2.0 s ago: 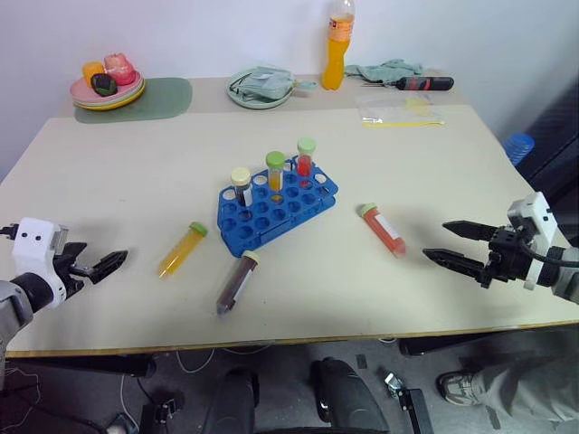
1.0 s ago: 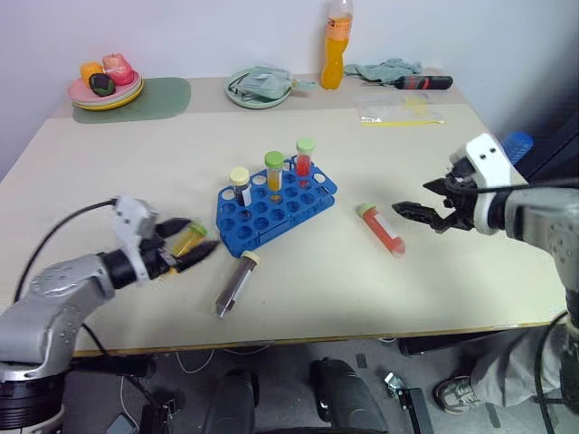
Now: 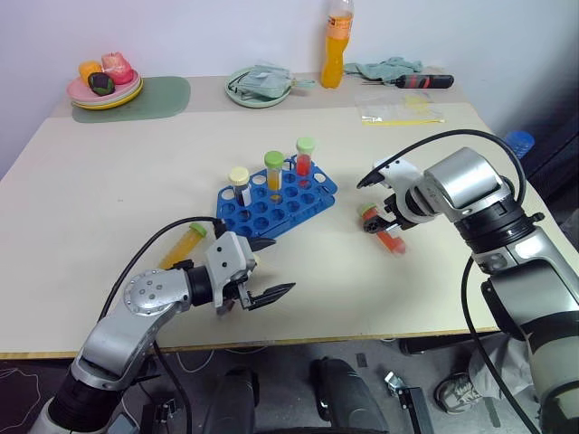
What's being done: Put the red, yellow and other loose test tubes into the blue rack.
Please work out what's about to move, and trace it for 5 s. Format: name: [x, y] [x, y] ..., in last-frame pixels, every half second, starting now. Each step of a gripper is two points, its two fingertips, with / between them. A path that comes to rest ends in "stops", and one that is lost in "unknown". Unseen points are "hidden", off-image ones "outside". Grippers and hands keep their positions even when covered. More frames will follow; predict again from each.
red test tube with green cap: [383, 230] [376, 207] [334, 146] [323, 165] [322, 167] [324, 182] [322, 181] [322, 181] [322, 181] [324, 181] [332, 182]
yellow test tube with green cap: [182, 250] [182, 250] [182, 250] [182, 250] [182, 250] [182, 250] [182, 250] [182, 250] [175, 248] [186, 218] [292, 161]
left gripper: [277, 241]/[296, 283] [275, 234]/[297, 275] [248, 218]/[280, 247] [249, 218]/[279, 248] [250, 216]/[280, 247] [225, 212]/[257, 244] [166, 222]/[176, 223] [183, 234]/[189, 244] [174, 238]/[181, 246] [183, 212]/[194, 218] [281, 157]/[303, 169]
right gripper: [385, 215]/[364, 228] [377, 195]/[363, 204] [346, 132]/[327, 134] [335, 153]/[316, 155] [332, 154]/[314, 156] [341, 128]/[305, 138] [314, 155]/[293, 196] [294, 194]/[279, 240] [291, 210]/[280, 255] [296, 217]/[285, 260] [329, 205]/[307, 233]

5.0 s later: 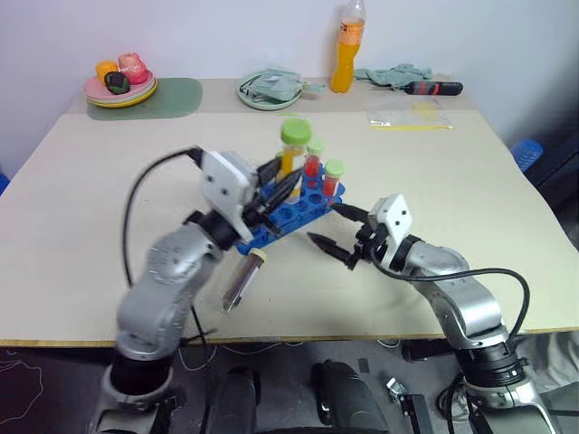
yellow test tube with green cap: [292, 161] [298, 179] [304, 181] [305, 187] [300, 196] [303, 195] [299, 195] [297, 194] [305, 195] stops
dark brown test tube with cream cap: [244, 280] [244, 280] [244, 280] [244, 280] [244, 280] [244, 280] [241, 282] [239, 283] [246, 276] [262, 245] [266, 199]
left gripper: [281, 157]/[303, 169] [291, 175]/[306, 185] [296, 176]/[316, 184] [297, 184]/[313, 193] [290, 184]/[322, 203] [206, 194]/[243, 221] [224, 235]/[255, 256] [237, 267]/[266, 284] [246, 264]/[259, 272] [265, 236]/[278, 244] [264, 186]/[282, 194]
right gripper: [329, 205]/[307, 233] [355, 205]/[330, 229] [352, 209]/[327, 232] [351, 210]/[327, 233] [349, 209]/[324, 232] [355, 203]/[334, 233] [347, 217]/[335, 254] [339, 226]/[333, 268] [337, 228]/[330, 270] [337, 228]/[328, 270] [336, 229]/[325, 269]

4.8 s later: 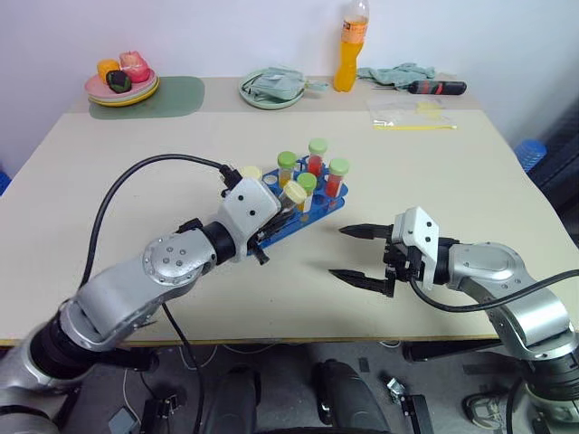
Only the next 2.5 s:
dark brown test tube with cream cap: [276, 214] [251, 175] [273, 194] [280, 197] [276, 203] [269, 212]
left gripper: [280, 203]/[294, 212] [242, 160]/[264, 165] [266, 179]/[284, 188] [274, 184]/[294, 192] [266, 188]/[293, 199] [214, 186]/[256, 209]

